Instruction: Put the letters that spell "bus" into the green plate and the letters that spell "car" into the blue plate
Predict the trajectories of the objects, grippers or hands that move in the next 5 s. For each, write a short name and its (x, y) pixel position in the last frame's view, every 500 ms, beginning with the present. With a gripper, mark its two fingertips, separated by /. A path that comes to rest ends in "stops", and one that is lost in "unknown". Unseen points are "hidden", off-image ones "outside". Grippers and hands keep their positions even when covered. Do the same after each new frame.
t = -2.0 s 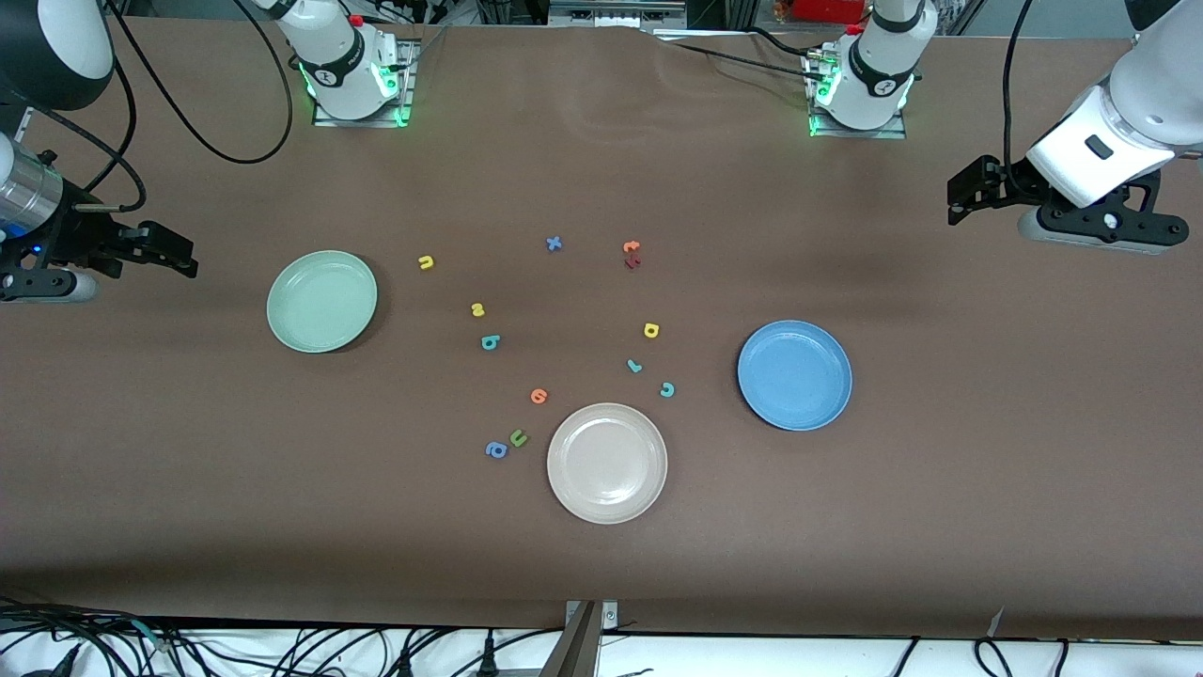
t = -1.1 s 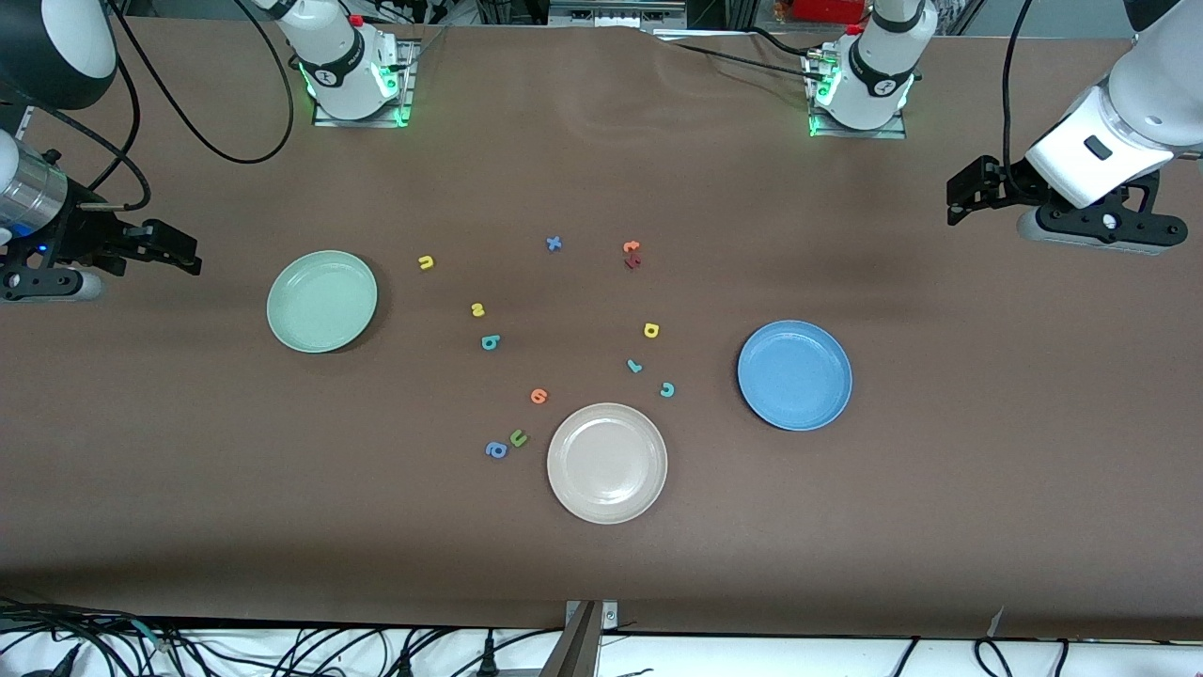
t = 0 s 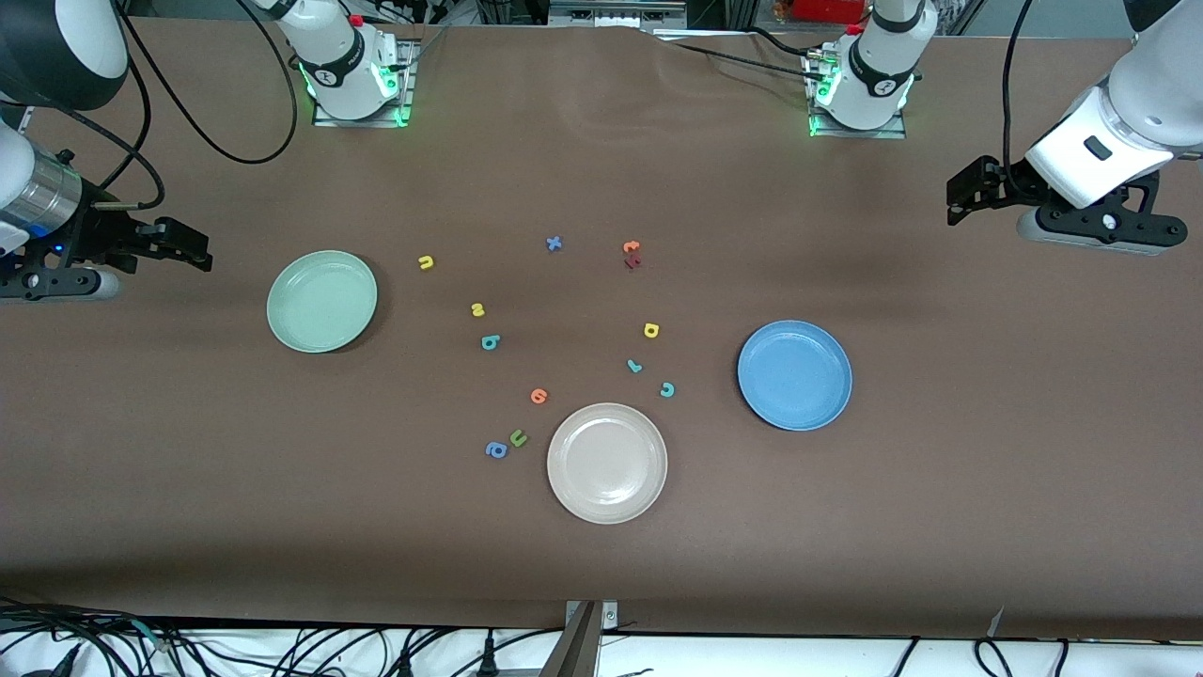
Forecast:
robot's left gripper: (952, 218)/(1027, 228) (952, 218)/(1027, 228) (952, 218)/(1027, 228) (950, 218)/(1026, 228) (949, 218)/(1025, 228) (949, 218)/(1025, 228) (944, 223)/(1019, 234) (862, 242)/(930, 259) (719, 314)/(777, 324) (653, 336)/(702, 346) (634, 324)/(680, 334)
robot's right gripper: (139, 267)/(207, 265) (139, 267)/(208, 265) (139, 267)/(208, 265) (143, 265)/(211, 263) (144, 265)/(212, 263) (144, 265)/(212, 263) (147, 264)/(214, 263) (236, 253)/(301, 255) (342, 260)/(398, 260) (391, 265)/(439, 264) (410, 265)/(446, 263)

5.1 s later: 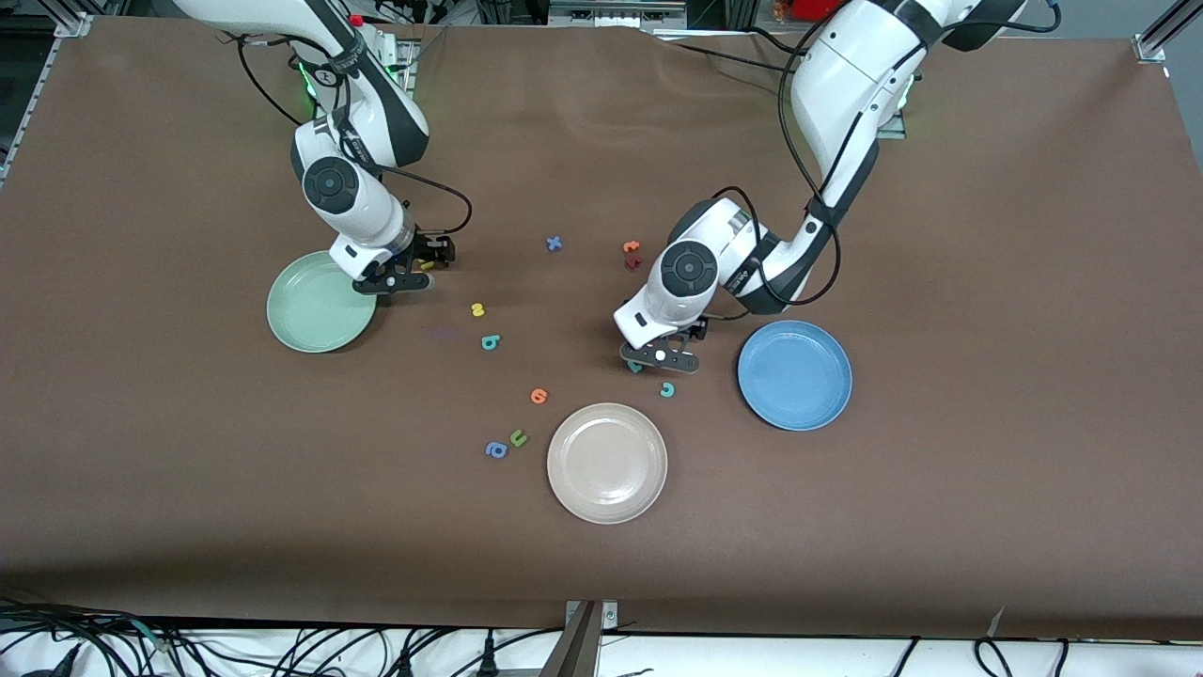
yellow letter u: (427, 261) (427, 261) (427, 261) (427, 261) (426, 262) (421, 265) (385, 271) hidden hidden (310, 303) (310, 303)
yellow letter a: hidden hidden (650, 329) hidden hidden (789, 385) (789, 385) (789, 385) (789, 385) (789, 385) hidden
robot's left gripper: (634, 324)/(680, 334) (638, 324)/(672, 333) (642, 326)/(659, 330) (661, 340)/(678, 344) (752, 379)/(770, 382) (730, 369)/(774, 378) (658, 353)/(705, 371) (652, 378)/(686, 399) (656, 382)/(678, 397) (666, 391)/(677, 398) (753, 401)/(765, 408)
robot's right gripper: (411, 265)/(445, 263) (408, 256)/(442, 253) (415, 261)/(449, 258) (413, 264)/(444, 260) (421, 264)/(434, 263) (415, 267)/(428, 266) (354, 266)/(369, 267) (294, 279)/(309, 278) (305, 298)/(319, 297) (279, 300)/(321, 296) (329, 279)/(380, 281)

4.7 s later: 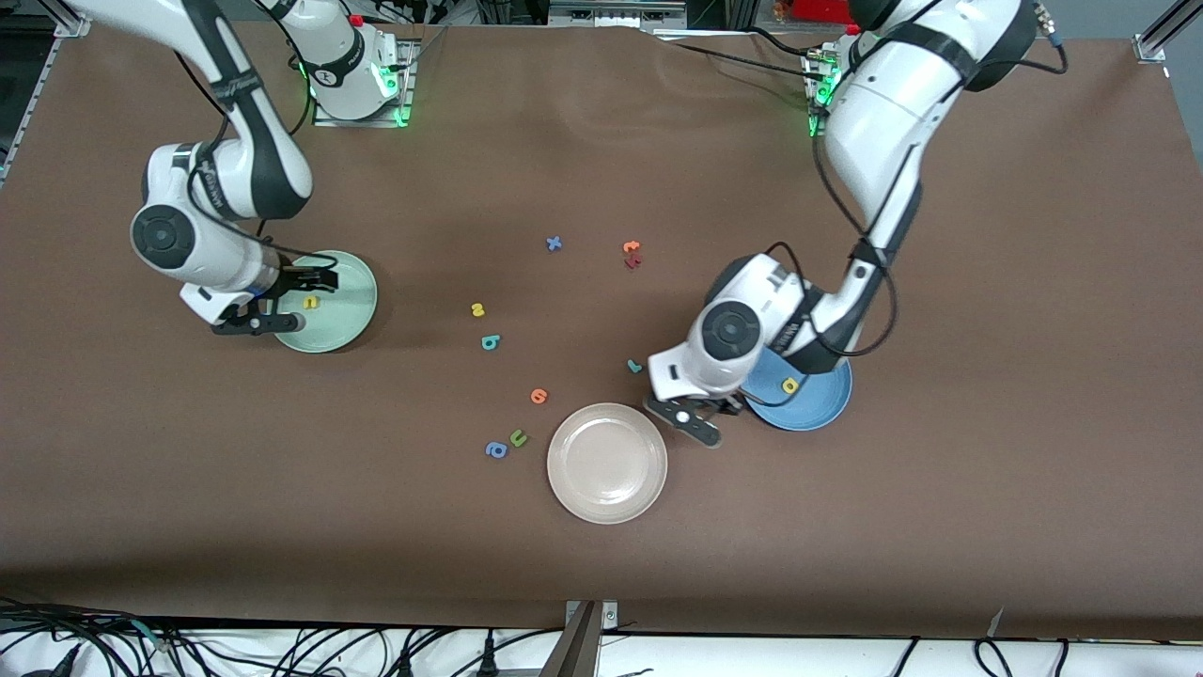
yellow letter s: (477, 308) (477, 308) hidden hidden (477, 308) (477, 308) (477, 308) hidden hidden hidden (333, 301)
teal letter r: (633, 367) (633, 367) (633, 367) hidden hidden hidden hidden hidden hidden (788, 399) (788, 399)
robot's left gripper: (691, 395)/(702, 402) (776, 397)/(788, 405) (719, 368)/(760, 392) (629, 348)/(677, 362) (616, 354)/(649, 361) (628, 361)/(634, 362) (644, 373)/(649, 374) (725, 377)/(731, 377) (762, 368)/(793, 374) (781, 355)/(843, 362) (875, 310)/(948, 322)
robot's right gripper: (281, 290)/(330, 288) (377, 274)/(427, 276) (452, 286)/(498, 284) (452, 300)/(494, 295) (459, 308)/(495, 302) (460, 311)/(489, 306) (469, 311)/(480, 310) (437, 320)/(449, 320) (345, 316)/(358, 315) (320, 293)/(332, 292) (310, 292)/(345, 289)

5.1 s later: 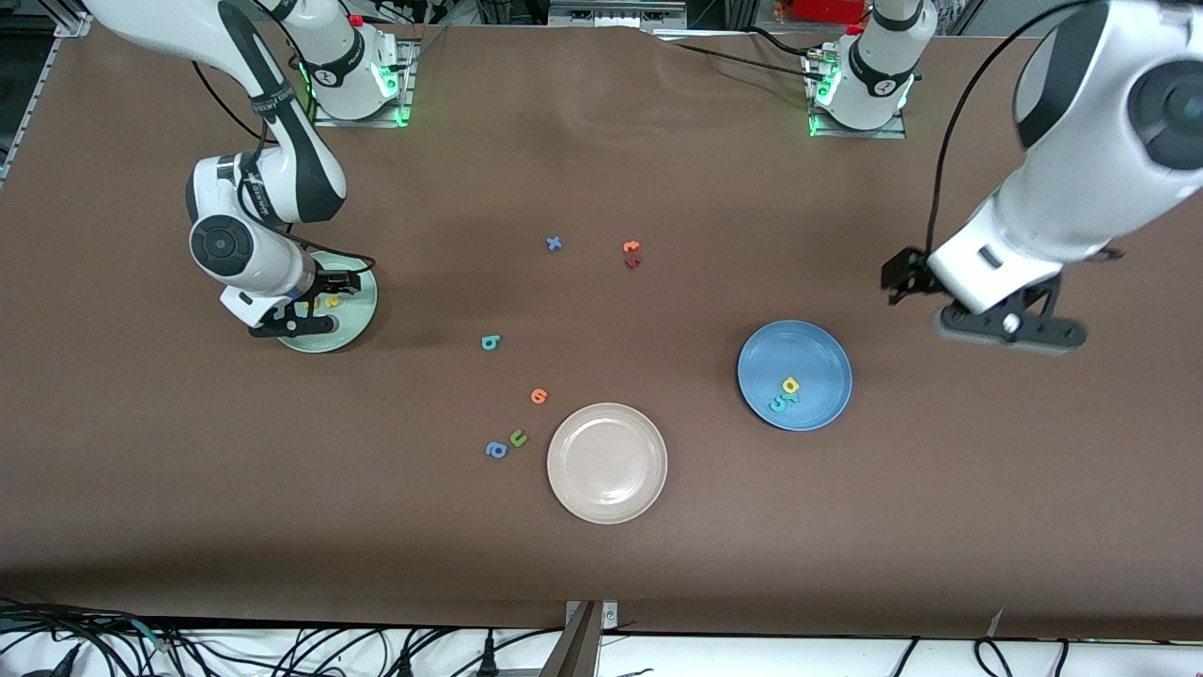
robot's left gripper: (894, 295)/(969, 306) (944, 218)/(1021, 225) (967, 228)/(1043, 236) (963, 218)/(1038, 227) stops
robot's right gripper: (308, 293)/(350, 290) (388, 298)/(438, 305) (461, 317)/(507, 329) (462, 327)/(504, 337) (466, 332)/(506, 340) (474, 337)/(501, 342) (479, 340)/(496, 343) (470, 338)/(485, 341) (376, 306)/(394, 308) (333, 286)/(350, 287) (328, 281)/(355, 281)

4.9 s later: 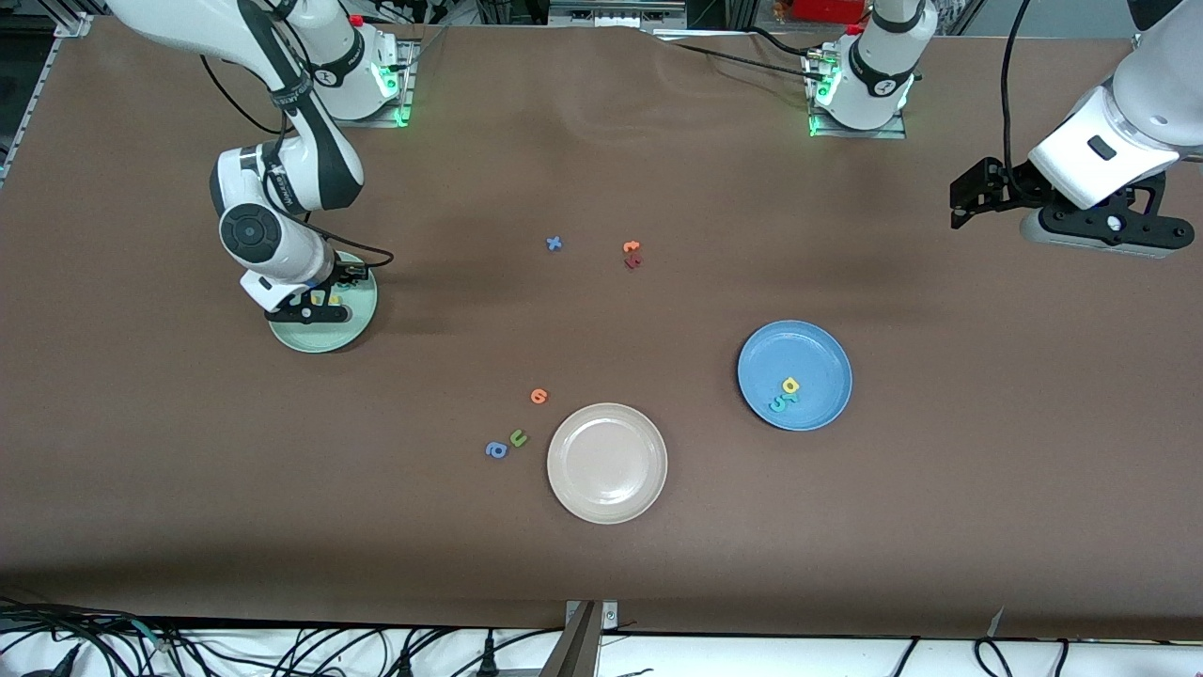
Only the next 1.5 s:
robot's right gripper: (333, 281)/(352, 281) (301, 278)/(352, 280) (226, 250)/(290, 255) (136, 252)/(213, 257)

